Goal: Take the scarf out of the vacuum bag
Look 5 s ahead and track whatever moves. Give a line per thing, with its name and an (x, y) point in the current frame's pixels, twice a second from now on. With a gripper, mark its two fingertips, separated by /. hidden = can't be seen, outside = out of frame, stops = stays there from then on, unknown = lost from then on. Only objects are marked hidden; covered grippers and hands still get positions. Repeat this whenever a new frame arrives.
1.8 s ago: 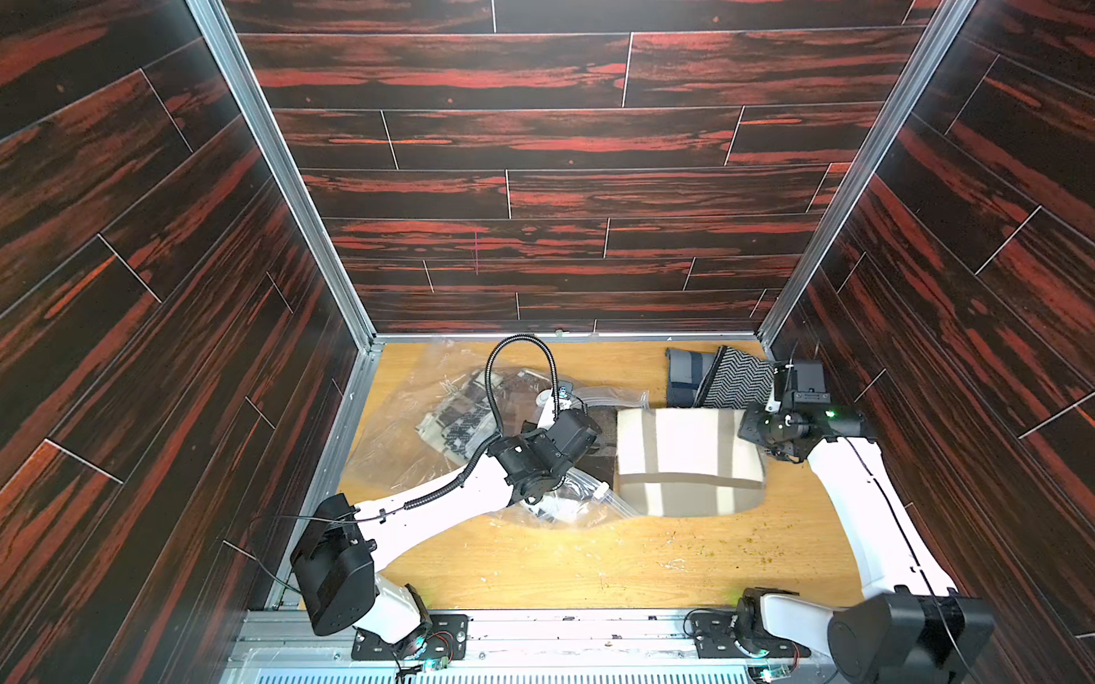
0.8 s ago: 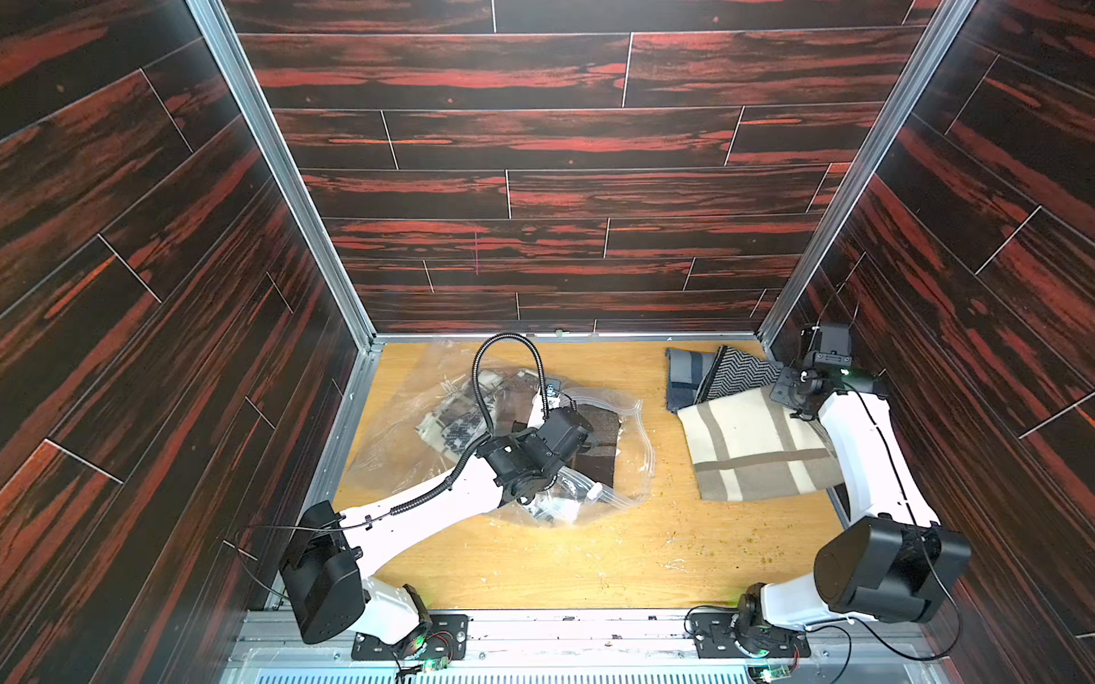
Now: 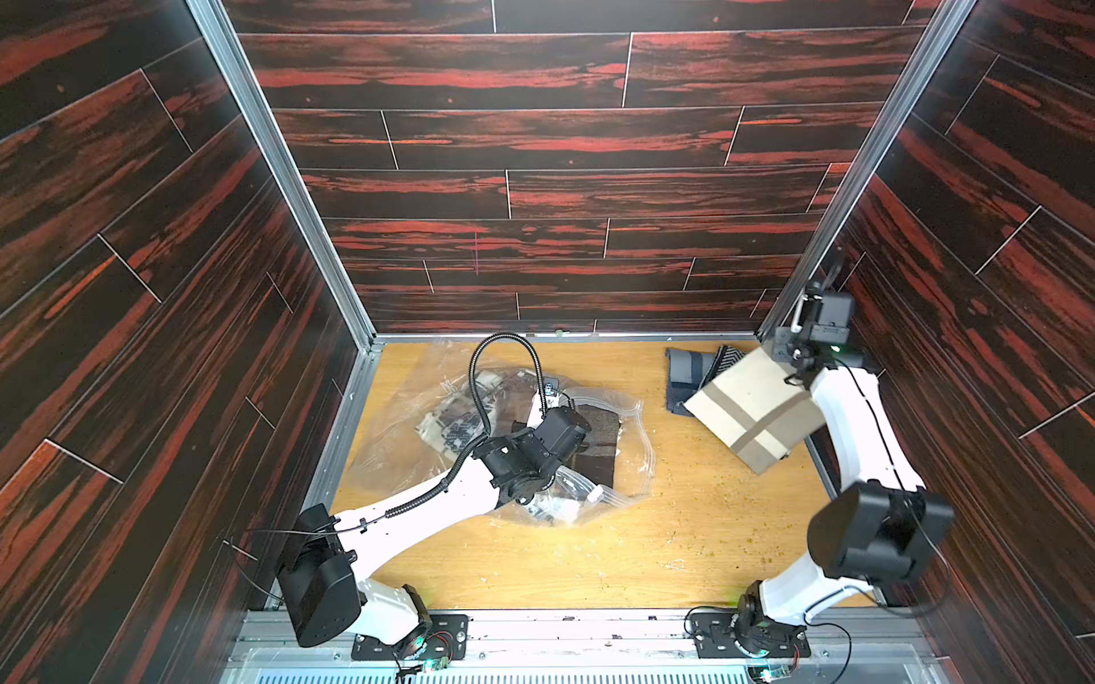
robot's left gripper: (542, 423)/(543, 423) (546, 417)/(547, 417) (555, 419)/(556, 419) (560, 424)/(561, 424) (567, 428)/(568, 428) (585, 457)/(586, 458) (590, 465)/(590, 466) (588, 465)/(589, 465) stops
robot's right gripper: (801, 339)/(804, 339) (755, 330)/(780, 330) (723, 304)/(769, 314) (697, 354)/(737, 369) (653, 435)/(670, 446) (624, 477)/(636, 486) (611, 479)/(622, 491) (603, 473)/(608, 483) (601, 469)/(602, 477) stops

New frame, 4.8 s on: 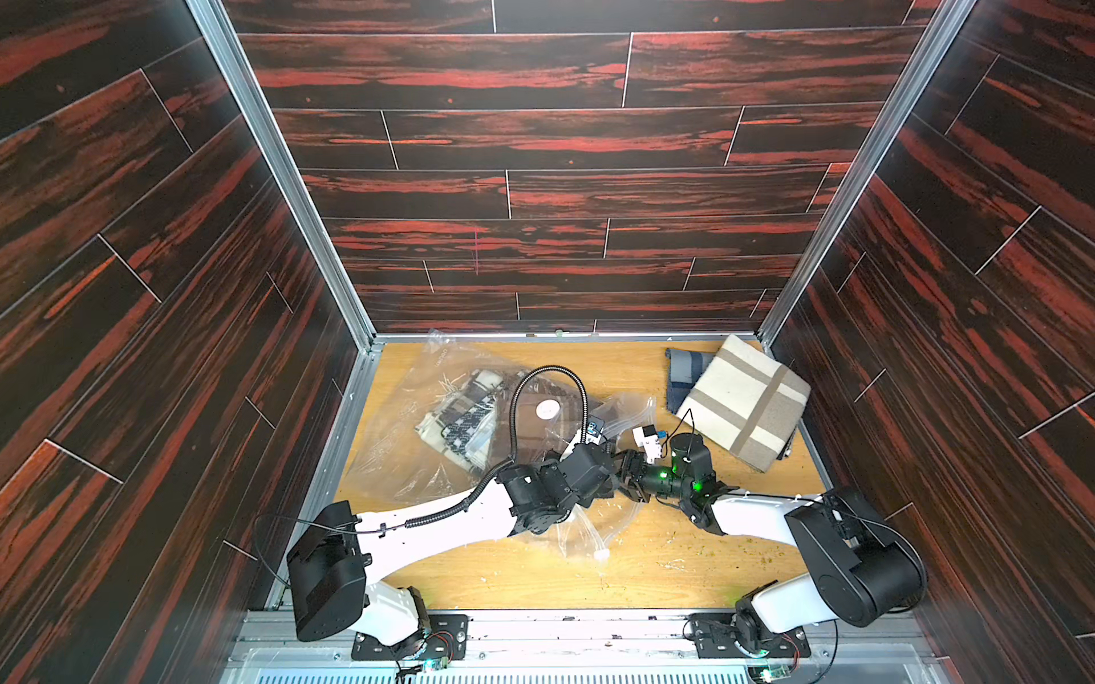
brown plaid scarf: (559, 436) (559, 436) (564, 435) (575, 436) (596, 449) (621, 460) (654, 465) (686, 467) (728, 442) (742, 419) (745, 405)
robot's left gripper: (581, 462)/(582, 462) (580, 462)/(581, 462) (576, 458)/(577, 458) (567, 449)/(568, 450) (560, 444)/(561, 444) (561, 442)/(562, 442) (558, 442)/(559, 443) (556, 439)/(557, 439) (550, 435)/(551, 435) stops
robot's right gripper: (595, 464)/(603, 477) (600, 467)/(601, 469) (604, 452)/(605, 452) (615, 444)/(616, 444) (633, 454)/(634, 454) (669, 474)/(670, 475) (710, 463)/(712, 463) (745, 441)/(747, 441) (772, 399)/(773, 399) (767, 372)/(769, 372) (797, 367)/(798, 367)

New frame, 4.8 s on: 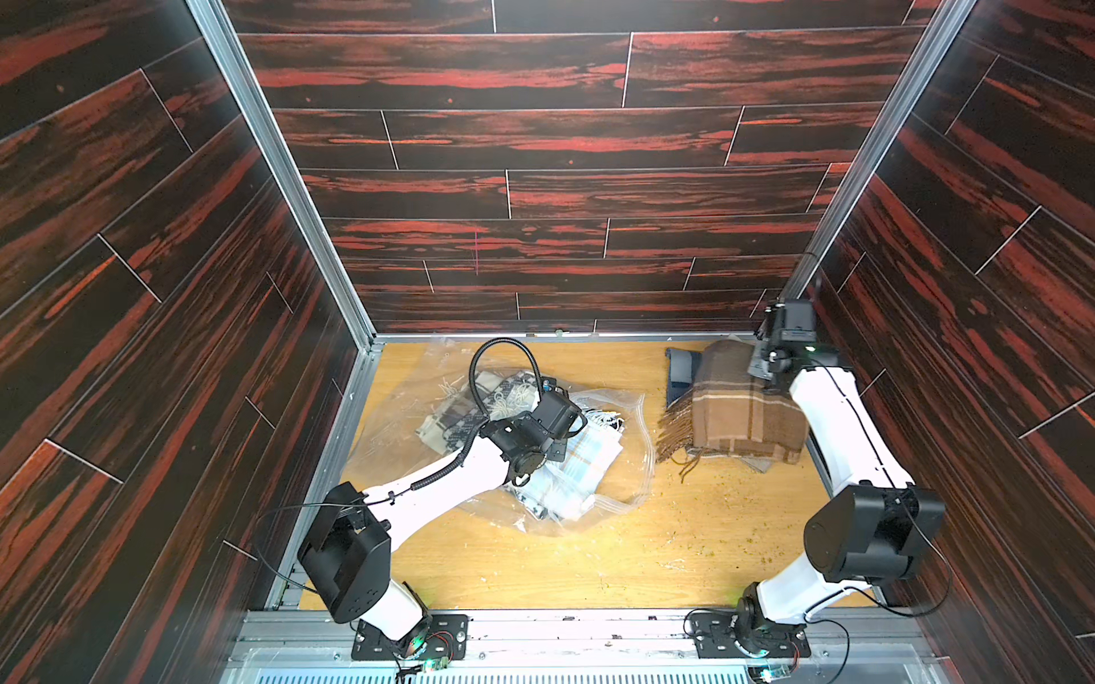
robot's left gripper: (545, 432)/(546, 432) (548, 428)/(549, 428) (549, 429)/(550, 429) (549, 435)/(550, 435) (548, 441)/(549, 441) (553, 450)/(554, 450) (560, 460)/(561, 460) (562, 477)/(563, 477) stops
robot's right gripper: (783, 364)/(784, 365) (798, 359)/(799, 360) (780, 346)/(813, 364) (768, 345)/(807, 367) (696, 376)/(731, 395) (647, 425)/(670, 438) (616, 474)/(634, 486) (609, 469)/(615, 484) (605, 461)/(607, 474) (597, 456)/(599, 467) (593, 446)/(596, 456)

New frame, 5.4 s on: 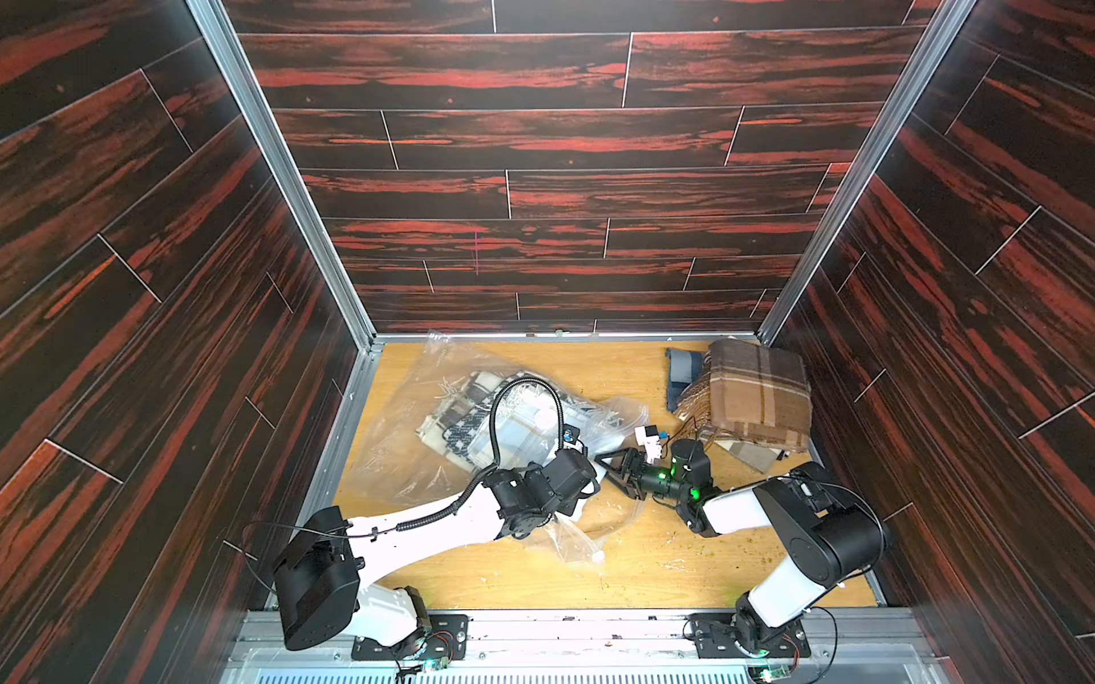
pale blue plaid scarf: (551, 448) (551, 448) (551, 448) (551, 448) (557, 450) (565, 452) (570, 453) (571, 455) (574, 456) (579, 458) (584, 460)
robot's left gripper: (562, 476)/(563, 477) (560, 476)/(561, 476) (559, 475)/(560, 476) (558, 475)/(559, 476) (557, 473)/(558, 474) (555, 469)/(556, 470) (553, 465)/(554, 465) (552, 464)/(553, 464) (548, 455)/(549, 455) stops
robot's right gripper: (595, 459)/(602, 472) (595, 464)/(602, 478) (593, 455)/(597, 466) (594, 457)/(595, 459) (597, 447)/(597, 448) (599, 439)/(599, 440) (605, 440)/(610, 446) (605, 447)/(607, 448) (607, 447)/(607, 448) (605, 449)/(605, 450) (616, 442)/(617, 443)

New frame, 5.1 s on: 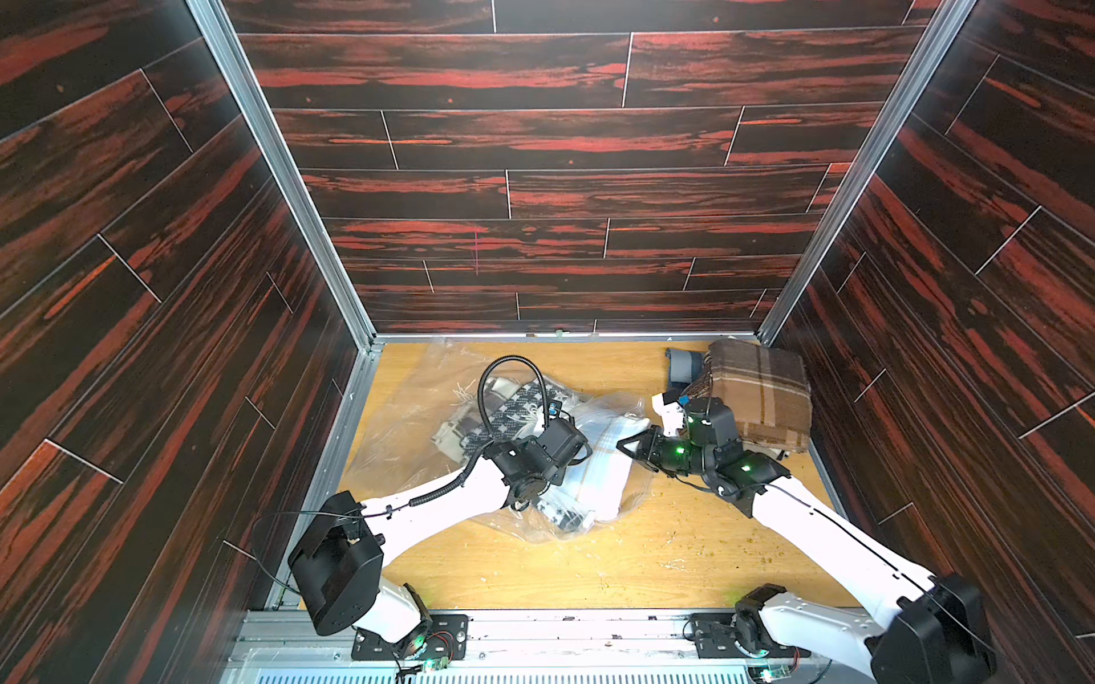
pale blue plaid scarf: (585, 460) (615, 464) (647, 468) (692, 464) (739, 458) (749, 423) (747, 397) stops
robot's left gripper: (542, 450)/(543, 451) (537, 446)/(538, 447) (525, 441)/(526, 441) stops
robot's right gripper: (618, 445)/(619, 445) (655, 459)/(656, 459) (699, 459)/(701, 459) (739, 446)/(741, 447) (773, 421)/(774, 421) (762, 383)/(763, 382) (775, 365)/(776, 365) (791, 340)/(792, 340) (771, 335)/(818, 339) (738, 337)/(779, 353) (671, 382)/(703, 395)

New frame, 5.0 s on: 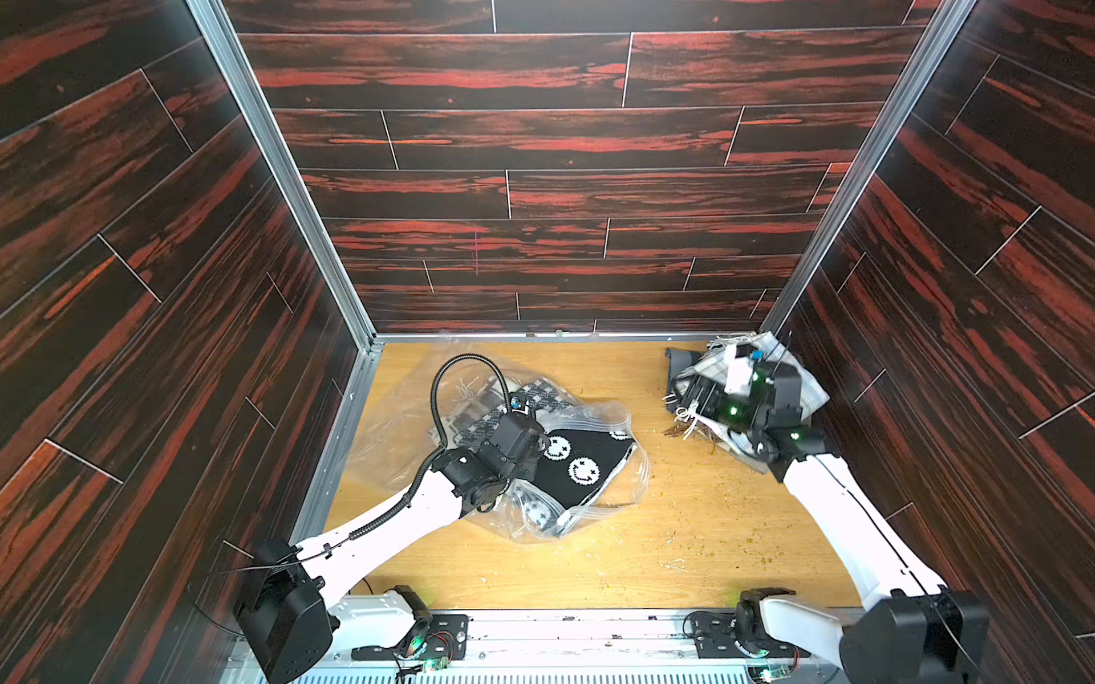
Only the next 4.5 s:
robot's left gripper: (518, 444)/(519, 445) (533, 449)/(534, 450) (564, 469)/(565, 470) (567, 486)/(568, 487) stops
robot's right gripper: (671, 382)/(703, 395) (621, 465)/(643, 479) (602, 481)/(619, 497) (596, 473)/(606, 489) (593, 465)/(601, 480) (595, 469)/(604, 484) (599, 477)/(610, 493) (593, 468)/(604, 484) (588, 448)/(597, 463) (589, 467)/(599, 484)

